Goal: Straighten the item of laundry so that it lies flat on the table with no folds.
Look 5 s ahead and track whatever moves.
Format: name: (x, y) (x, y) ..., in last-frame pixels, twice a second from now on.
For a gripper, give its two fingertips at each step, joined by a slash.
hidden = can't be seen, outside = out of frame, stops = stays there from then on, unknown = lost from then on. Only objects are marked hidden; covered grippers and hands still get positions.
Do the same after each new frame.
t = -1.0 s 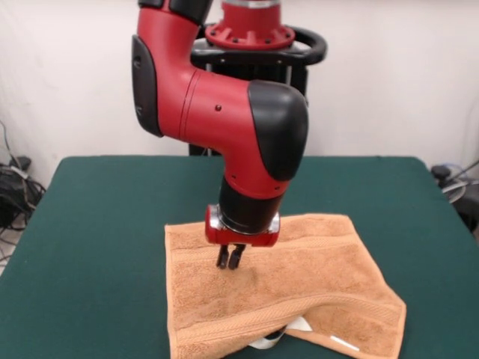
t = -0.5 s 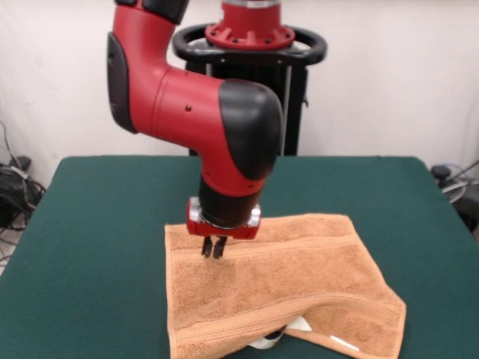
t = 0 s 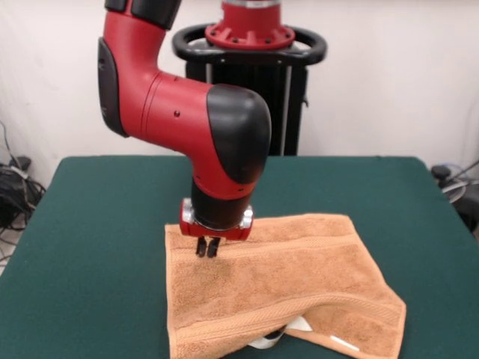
orange towel: (277, 284) (277, 284) (277, 284) (274, 282) (264, 277) (260, 274) (260, 274) (259, 273) (256, 271) (251, 270) (238, 267)
gripper: (209, 254)/(209, 254) (209, 255)/(209, 255) (208, 255)/(208, 255) (207, 251)/(207, 251) (200, 231)/(200, 231) (198, 227)/(198, 227) (199, 225)/(199, 225) (195, 229)/(195, 229) (191, 229)/(191, 229) (187, 229)/(187, 229) (171, 226)/(171, 226)

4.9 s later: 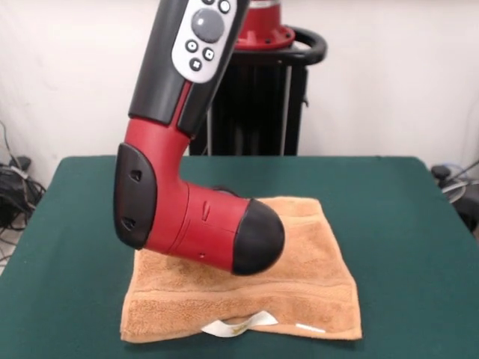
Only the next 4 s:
orange towel: (241, 268) (225, 263) (216, 261) (212, 260) (210, 260) stops
gripper: (175, 227)/(175, 227) (157, 221)/(157, 221) (146, 218)/(146, 218) (141, 217)/(141, 217) (136, 215)/(136, 215) (131, 217)/(131, 217) stops

